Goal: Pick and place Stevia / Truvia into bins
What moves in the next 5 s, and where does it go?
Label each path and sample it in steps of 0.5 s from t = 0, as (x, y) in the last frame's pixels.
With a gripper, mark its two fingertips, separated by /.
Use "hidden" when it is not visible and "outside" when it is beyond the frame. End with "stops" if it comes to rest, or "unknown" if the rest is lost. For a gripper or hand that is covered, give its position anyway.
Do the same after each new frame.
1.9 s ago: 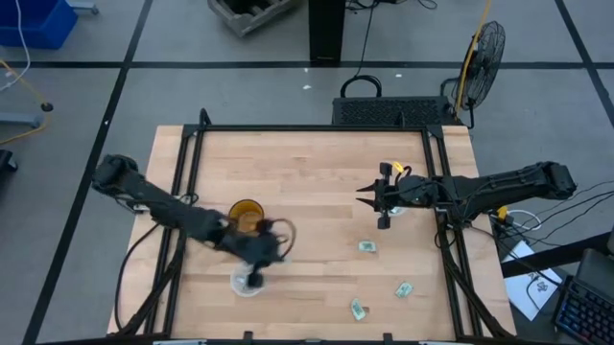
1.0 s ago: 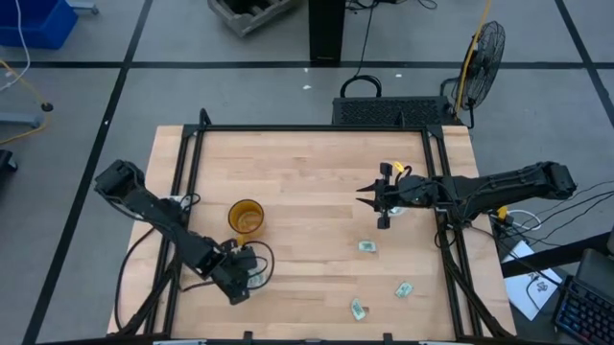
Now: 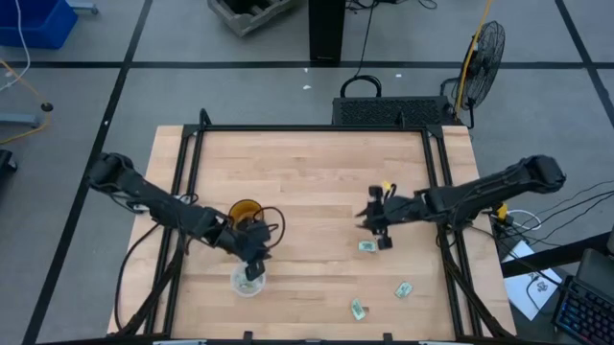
green sweetener packet: (366, 246) (366, 246) (366, 246) (365, 245) hidden hidden (389, 204) hidden hidden hidden hidden
robot's left gripper: (271, 251)/(272, 257) (278, 233)/(279, 238) (278, 231)/(280, 237) (279, 231)/(280, 237) (279, 231)/(280, 237) (279, 230)/(280, 236) (279, 230)/(280, 236) (279, 230)/(280, 236) (281, 230)/(282, 236) (301, 240)/(302, 246) (327, 263)/(327, 268)
robot's right gripper: (356, 225)/(355, 217) (365, 250)/(363, 240) (366, 248)/(364, 239) (359, 240)/(358, 239) (360, 222)/(360, 221) (387, 197)/(387, 196) (392, 201)/(392, 201) (389, 203)/(390, 201) (380, 203)/(382, 196) (364, 197)/(365, 190) (359, 192)/(361, 185)

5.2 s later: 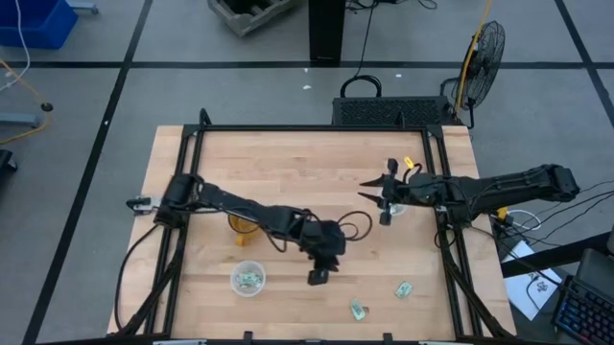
green sweetener packet: (358, 310) (358, 310) (358, 310) (357, 310) (357, 310) (360, 310) (360, 310) (360, 310) (360, 310) (359, 310) (335, 304)
robot's left gripper: (338, 265)/(338, 270) (351, 292)/(350, 297) (355, 298)/(354, 304) (355, 299)/(353, 311) (356, 295)/(352, 309) (356, 301)/(353, 309) (358, 295)/(357, 305) (364, 295)/(363, 306) (361, 300)/(360, 309) (361, 299)/(361, 299) (351, 303)/(351, 303)

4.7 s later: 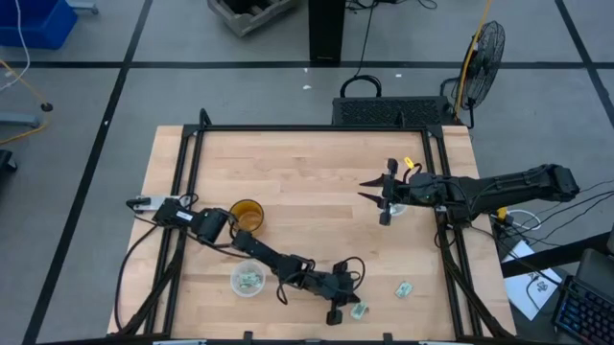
green sweetener packet: (359, 310) (319, 301) (306, 299) hidden hidden hidden hidden hidden (248, 282) stops
robot's left gripper: (360, 302)/(360, 302) (320, 295)/(320, 295) (284, 289)/(284, 291) (310, 287)/(310, 298) (304, 290)/(304, 291) (267, 275)/(267, 276) (249, 275)/(250, 276) (255, 271)/(257, 276) (283, 243)/(284, 247) (285, 239)/(286, 242) (290, 231)/(291, 234)
robot's right gripper: (359, 192)/(360, 185) (359, 192)/(360, 185) (359, 192)/(360, 185) (359, 192)/(360, 185) (359, 192)/(360, 185) (359, 192)/(360, 185) (359, 192)/(360, 185) (359, 192)/(360, 185) (363, 221)/(361, 215) (386, 253)/(382, 249) (401, 271)/(400, 270)

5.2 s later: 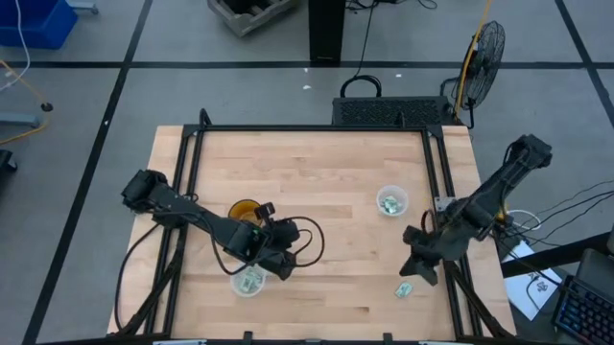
robot's right gripper: (402, 275)/(402, 274) (412, 279)/(412, 278) (413, 275)/(413, 274) (413, 273)/(413, 273) (410, 266)/(410, 266) (406, 276)/(406, 275) (405, 278)/(406, 276) (407, 280)/(410, 274) (404, 287)/(407, 281) (401, 292)/(404, 287) (402, 294)/(404, 289)

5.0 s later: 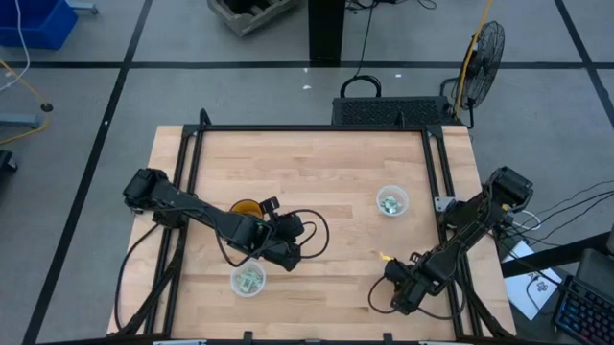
robot's left gripper: (296, 221)/(297, 224) (296, 221)/(297, 224) (296, 221)/(297, 224) (296, 221)/(297, 224) (296, 219)/(298, 222) (296, 219)/(298, 222) (297, 218)/(297, 221) (258, 179)/(260, 182) (219, 178)/(222, 180) (247, 201)/(248, 203) (242, 184)/(242, 187)
robot's right gripper: (402, 294)/(404, 289) (403, 297)/(404, 293) (403, 298)/(403, 298) (392, 281)/(392, 281) (401, 192)/(401, 192) (396, 200)/(396, 200) (394, 197)/(396, 194) (396, 191)/(398, 187) (399, 196)/(400, 192) (392, 219)/(390, 215) (395, 212)/(392, 208)

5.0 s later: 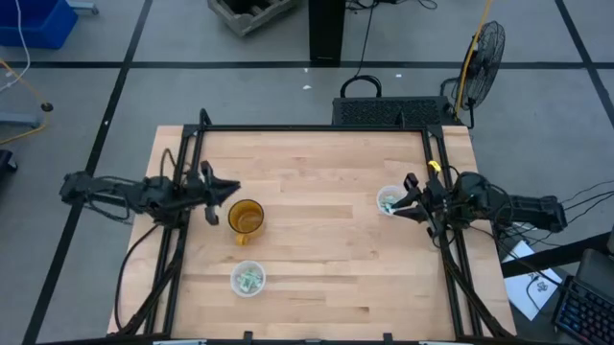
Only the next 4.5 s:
robot's left gripper: (242, 184)/(242, 187) (226, 176)/(227, 179) (232, 181)/(232, 185) stops
robot's right gripper: (395, 212)/(392, 208) (396, 204)/(394, 199) (403, 208)/(400, 203) (409, 209)/(406, 204) (393, 197)/(391, 193) stops

